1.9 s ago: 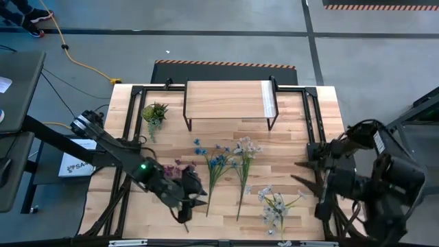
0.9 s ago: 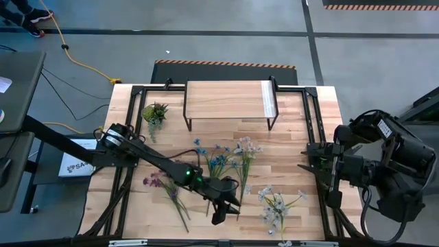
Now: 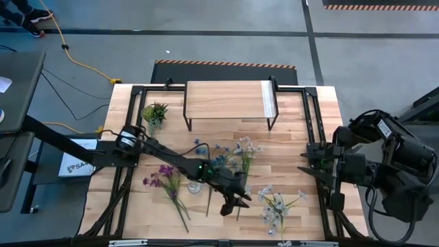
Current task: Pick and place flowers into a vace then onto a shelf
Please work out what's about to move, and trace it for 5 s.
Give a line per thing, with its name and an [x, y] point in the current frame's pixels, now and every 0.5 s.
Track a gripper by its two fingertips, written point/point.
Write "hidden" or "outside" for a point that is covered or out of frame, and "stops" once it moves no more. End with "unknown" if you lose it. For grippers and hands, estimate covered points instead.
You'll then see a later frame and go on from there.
robot's left gripper: [251, 201]/[248, 210] [261, 207]/[258, 215] [261, 204]/[258, 213] [262, 206]/[259, 214] [263, 205]/[260, 214] [266, 200]/[263, 214] [270, 200]/[266, 214] [274, 204]/[270, 219] [274, 201]/[271, 216] stops

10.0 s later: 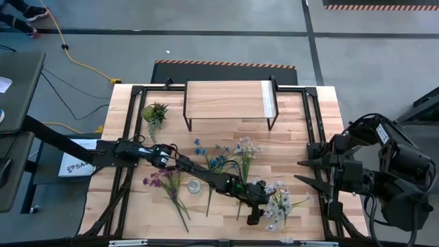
robot's left gripper: [272, 206]/[271, 217] [269, 203]/[267, 214] [268, 199]/[267, 210] [256, 195]/[255, 206] [242, 184]/[243, 195] [249, 180]/[250, 191] [239, 165]/[240, 176] [227, 147]/[229, 159] [204, 164]/[207, 177] [171, 184]/[180, 192] [161, 209]/[173, 210]
robot's right gripper: [294, 174]/[296, 163] [294, 178]/[295, 167] [294, 182]/[294, 171] [294, 184]/[294, 172] [294, 183]/[294, 172] [294, 183]/[294, 172] [294, 183]/[294, 172] [295, 192]/[294, 181] stops

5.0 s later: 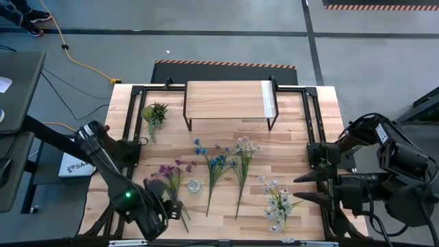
purple flower bunch: [170, 188] [170, 188] [170, 188] [170, 188] [170, 188] [175, 186] [175, 183] [169, 177] [163, 167] [171, 158] [185, 147]
robot's left gripper: [161, 209]/[173, 210] [169, 207]/[180, 206] [169, 205]/[180, 203] [173, 208]/[183, 207] [171, 208]/[181, 207] [172, 207]/[175, 207] [170, 205]/[172, 205] [168, 201]/[170, 200] [160, 191]/[162, 190] [171, 184]/[173, 184] [184, 175]/[186, 175]

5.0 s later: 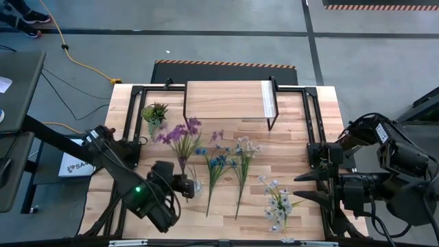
purple flower bunch: [185, 147] [196, 139] [197, 144] [199, 148] [199, 152] [198, 152] [201, 154] [204, 157] [206, 159] [206, 162] [206, 165]
robot's left gripper: [184, 175]/[186, 175] [192, 161]/[194, 163] [191, 165]/[192, 167] [194, 168]/[195, 170] [194, 166]/[195, 168] [194, 168]/[196, 169] [196, 169]/[198, 171] [196, 173]/[198, 174] [198, 174]/[199, 176] [199, 178]/[201, 180] [199, 181]/[201, 183]

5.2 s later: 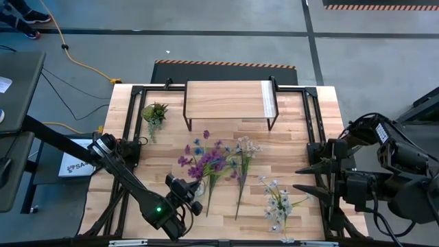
robot's left gripper: [198, 181]/[201, 183] [197, 180]/[202, 185] [197, 180]/[203, 186] [193, 184]/[200, 192] [188, 197]/[194, 205] [191, 214]/[196, 222] [189, 217]/[195, 224] [182, 214]/[187, 222] [174, 205]/[180, 212] [167, 208]/[173, 216] [165, 207]/[171, 214]
robot's right gripper: [293, 184]/[294, 172] [293, 184]/[294, 172] [293, 184]/[294, 172] [293, 184]/[294, 172] [293, 184]/[294, 172] [291, 182]/[292, 170] [285, 190]/[284, 178] [305, 226]/[299, 213] [313, 243]/[311, 233] outside/[319, 240] outside/[323, 242]

